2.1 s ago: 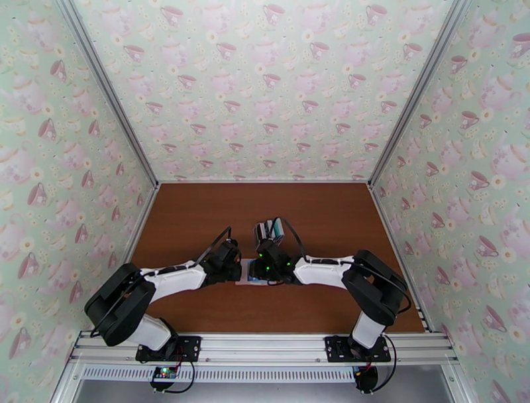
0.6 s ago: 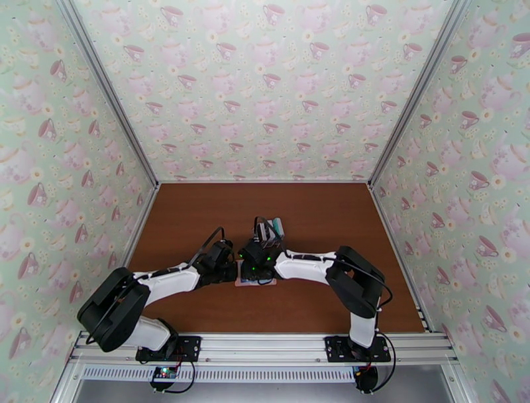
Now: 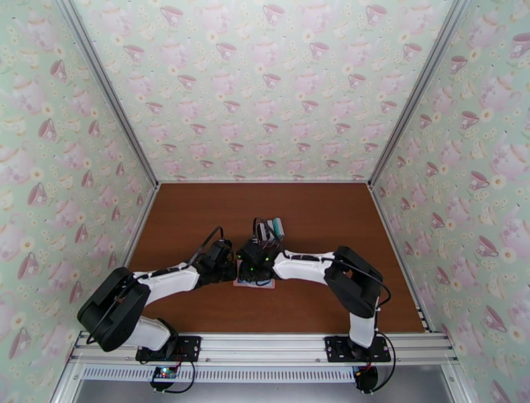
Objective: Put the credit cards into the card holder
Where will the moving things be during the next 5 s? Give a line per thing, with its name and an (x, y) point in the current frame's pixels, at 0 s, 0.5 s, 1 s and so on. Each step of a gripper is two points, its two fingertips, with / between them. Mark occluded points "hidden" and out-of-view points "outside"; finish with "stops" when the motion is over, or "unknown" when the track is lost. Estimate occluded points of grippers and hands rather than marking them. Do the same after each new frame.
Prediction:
left gripper: (236, 269)/(236, 275) (235, 269)/(235, 275) (242, 269)/(241, 277) (248, 269)/(247, 279) (249, 272)/(248, 283) (251, 274)/(250, 285) (252, 275)/(251, 287) (251, 274)/(250, 285) (252, 274)/(251, 285) stops
right gripper: (240, 269)/(240, 277) (238, 270)/(238, 278) (245, 267)/(245, 275) (252, 264)/(252, 272) (256, 264)/(256, 272) (255, 265)/(255, 273) (253, 264)/(253, 273) (253, 261)/(253, 271) (255, 260)/(255, 269) stops

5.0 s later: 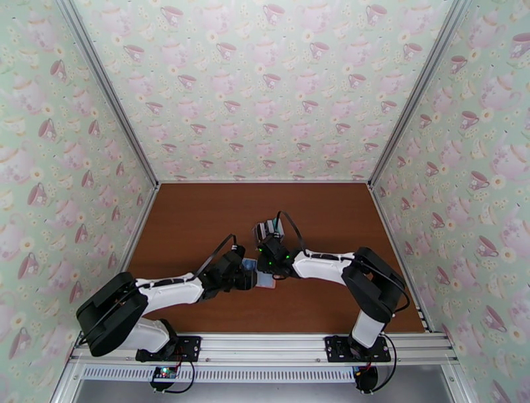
left gripper: (256, 274)/(255, 285) (258, 274)/(258, 285) (255, 273)/(254, 284) (254, 272)/(253, 283) (254, 273)/(253, 285) (253, 274)/(252, 285) (249, 272)/(248, 284) (240, 274)/(239, 286) (241, 271)/(240, 281) (245, 268)/(244, 278) (247, 271)/(246, 281)
right gripper: (258, 262)/(258, 270) (253, 261)/(253, 270) (252, 258)/(252, 267) (253, 258)/(253, 267) (253, 259)/(253, 269) (246, 257)/(246, 267) (242, 255)/(242, 266) (237, 260)/(237, 269) (239, 257)/(239, 267) (244, 252)/(244, 262) (254, 241)/(253, 249)

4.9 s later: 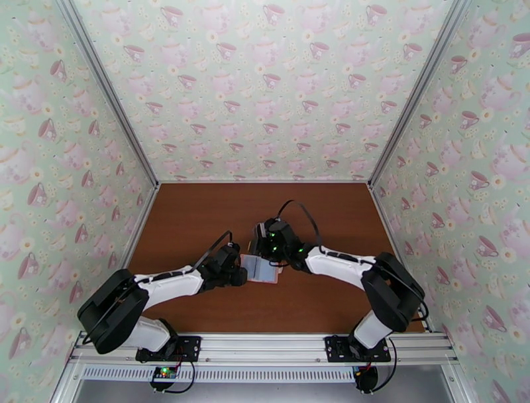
left gripper: (246, 271)/(245, 280) (248, 263)/(248, 273) (250, 240)/(250, 250) (258, 227)/(258, 237) stops
right gripper: (250, 244)/(249, 252) (264, 231)/(263, 240) (268, 219)/(267, 230) (272, 217)/(272, 229) (272, 218)/(272, 230) (272, 221)/(272, 233) (271, 221)/(272, 232) (272, 221)/(272, 233) (273, 219)/(274, 231) stops

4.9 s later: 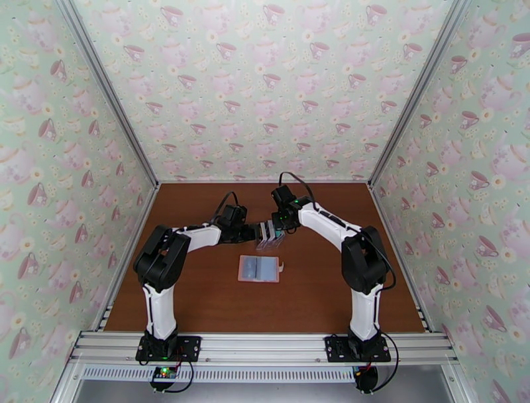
teal credit card: (278, 227) (278, 224) (274, 234) (267, 255) (264, 259) (263, 262) (262, 264) (262, 266) stops
left gripper: (259, 229)/(259, 238) (258, 228)/(258, 238) (255, 225)/(255, 235) (248, 242)/(248, 253) (246, 258)/(245, 268) (244, 265)/(243, 274) stops
right gripper: (273, 217)/(275, 228) (274, 216)/(275, 227) (274, 228)/(274, 237) (270, 253)/(270, 261) (267, 258)/(267, 265) (266, 262)/(266, 269) (264, 264)/(264, 271) (264, 267)/(264, 273) (264, 269)/(263, 275) stops

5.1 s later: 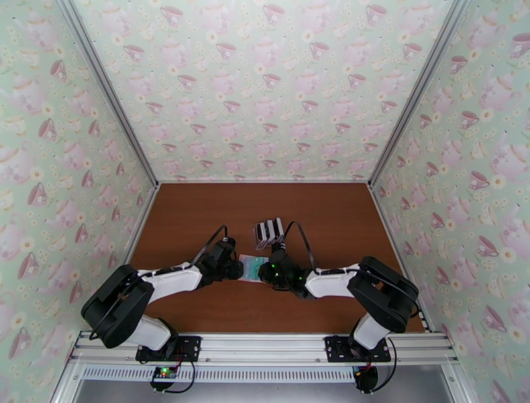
right gripper: (260, 269)/(259, 275) (257, 268)/(256, 275) (252, 267)/(252, 274) (249, 268)/(249, 275) (252, 268)/(252, 275) (250, 266)/(251, 274) (249, 266)/(249, 274) (247, 266)/(248, 274) (249, 263)/(250, 271) (257, 258)/(257, 266) (260, 256)/(260, 265)

